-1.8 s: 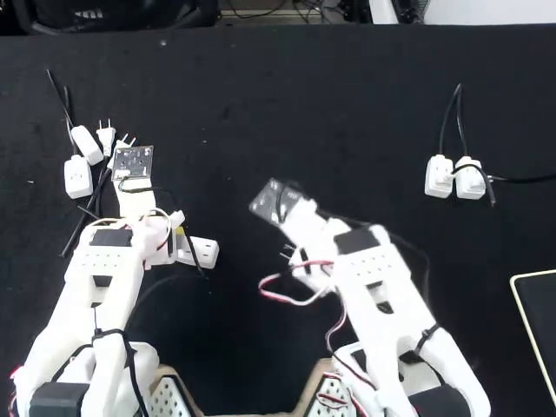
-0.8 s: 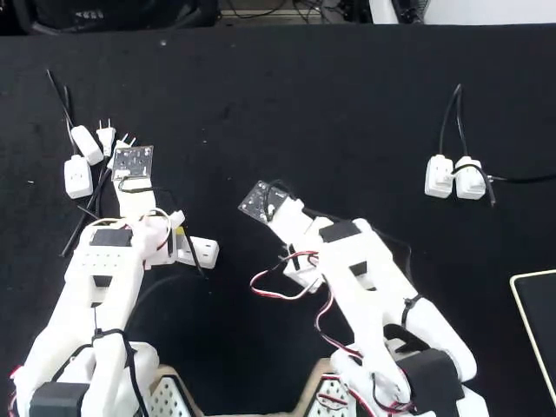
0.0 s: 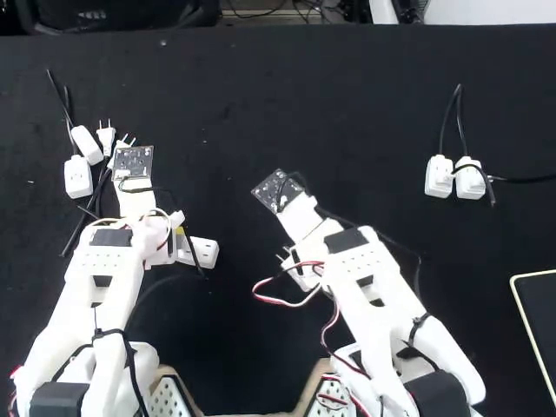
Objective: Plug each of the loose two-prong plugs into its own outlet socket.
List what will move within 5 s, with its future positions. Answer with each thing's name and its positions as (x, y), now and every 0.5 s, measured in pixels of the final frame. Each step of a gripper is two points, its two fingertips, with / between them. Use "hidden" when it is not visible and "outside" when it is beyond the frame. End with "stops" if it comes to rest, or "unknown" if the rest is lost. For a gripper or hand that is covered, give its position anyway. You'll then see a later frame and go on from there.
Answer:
white two-prong plug with black cord: (295, 262) (294, 263) (294, 264) (290, 267) (284, 272) (285, 274) (285, 275) (287, 272) hidden hidden hidden
right gripper: (293, 267)/(301, 258) (292, 268)/(300, 259) (291, 268)/(299, 260) (287, 271)/(295, 263) (281, 276)/(289, 268) (282, 279)/(290, 270) (283, 280)/(291, 271) (281, 280)/(289, 271) (278, 286)/(284, 276) (286, 287)/(291, 277) (287, 282)/(293, 271)

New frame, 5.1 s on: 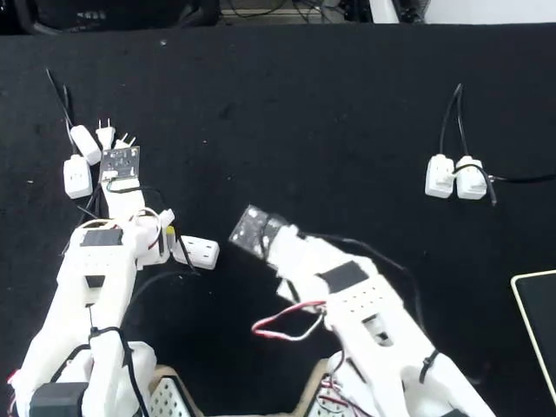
white two-prong plug with black cord: hidden (287, 268) (293, 263) (304, 251) (327, 214) (344, 189) (336, 213) (328, 237) (323, 247) (320, 258) hidden
right gripper: (287, 281)/(293, 270) (284, 273)/(292, 264) (291, 267)/(299, 258) (301, 255)/(309, 246) (326, 219)/(332, 209) (344, 194)/(349, 184) (335, 218)/(341, 208) (327, 242)/(333, 232) (321, 253)/(327, 242) (319, 263)/(324, 252) (320, 272)/(324, 262)

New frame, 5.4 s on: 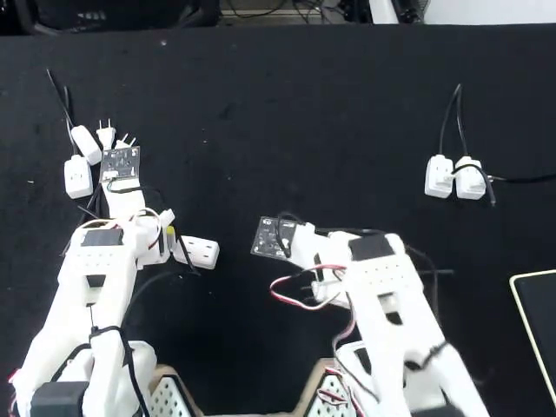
white two-prong plug with black cord: hidden hidden hidden (320, 272) (313, 267) (315, 252) (318, 237) (320, 231) (321, 233) (311, 246) (313, 241)
right gripper: (321, 280)/(325, 268) (319, 292)/(321, 281) (317, 288)/(320, 277) (320, 277)/(323, 267) (313, 272)/(317, 262) (313, 256)/(320, 247) (315, 241)/(323, 233) (317, 235)/(325, 226) (319, 237)/(326, 229) (308, 251)/(316, 242) (311, 245)/(318, 236)

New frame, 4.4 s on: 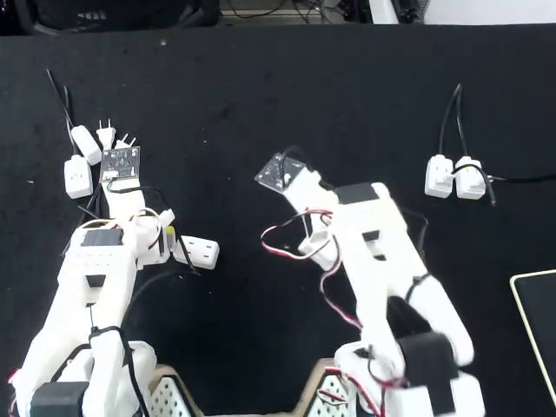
white two-prong plug with black cord: (310, 248) (313, 242) (315, 236) (317, 232) (319, 234) (321, 236) (315, 238) (307, 239) (306, 236) (304, 234) (300, 241)
right gripper: (308, 252)/(315, 243) (310, 246)/(318, 237) (312, 240)/(320, 231) (315, 236)/(323, 227) (316, 237)/(324, 229) (317, 239)/(325, 230) (312, 242)/(320, 233) (305, 244)/(312, 235) (303, 241)/(311, 232) (301, 238)/(309, 229) (297, 246)/(305, 237)

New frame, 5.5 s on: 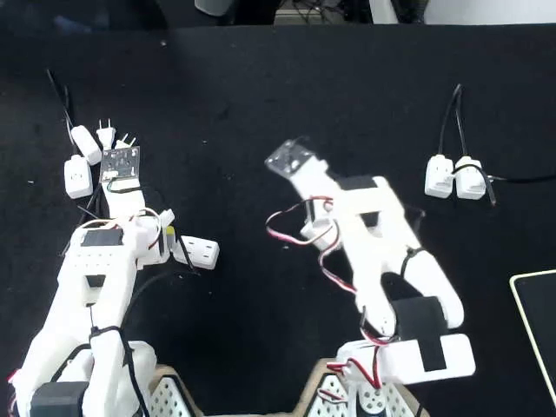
white two-prong plug with black cord: (314, 232) (322, 229) (313, 229) hidden hidden hidden hidden hidden (226, 263) (228, 248) hidden
left gripper: (175, 230)/(147, 239) (175, 230)/(147, 239) (175, 230)/(147, 239) (177, 227)/(147, 234) (180, 223)/(147, 228) (185, 221)/(150, 223) (193, 221)/(158, 222) (195, 223)/(161, 223) (190, 223)/(155, 224) (172, 221)/(137, 225) (175, 223)/(142, 228)
right gripper: (311, 236)/(319, 228) (320, 234)/(328, 225) (310, 233)/(318, 224) (278, 248)/(286, 239) (240, 268)/(248, 258) (214, 276)/(222, 266) (205, 268)/(214, 258) (204, 263)/(215, 253) (207, 260)/(218, 250) (221, 251)/(233, 241) (222, 256)/(232, 246)

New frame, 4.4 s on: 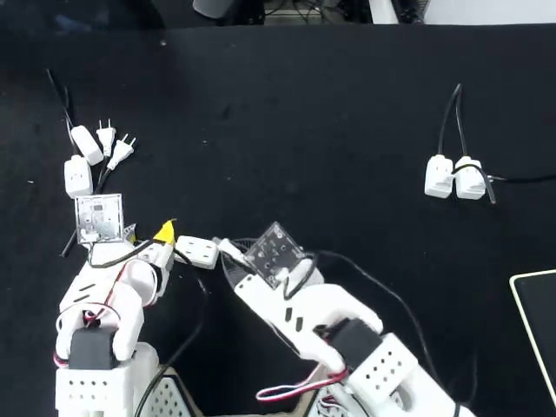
white outlet socket with black cord: (195, 251) (199, 247) (202, 244) (209, 239) stops
white two-prong plug with black cord: (228, 248) hidden hidden (247, 247) (247, 233) (232, 207) (213, 199) (194, 206) (201, 196) stops
left gripper: (171, 221)/(135, 225) (174, 222)/(141, 227) (177, 224)/(147, 229) (187, 234)/(159, 237) (187, 253)/(159, 255) (174, 279)/(145, 281) (164, 275)/(135, 277) (161, 273)/(131, 277) (140, 270)/(111, 277) (146, 268)/(116, 274) (147, 268)/(117, 274)
right gripper: (221, 250)/(233, 240) (222, 255)/(232, 245) (223, 260)/(231, 250) (235, 255)/(244, 246) (243, 237)/(252, 228) (228, 211)/(237, 202) (210, 203)/(219, 195) (191, 210)/(200, 202) (199, 200)/(207, 192) stops

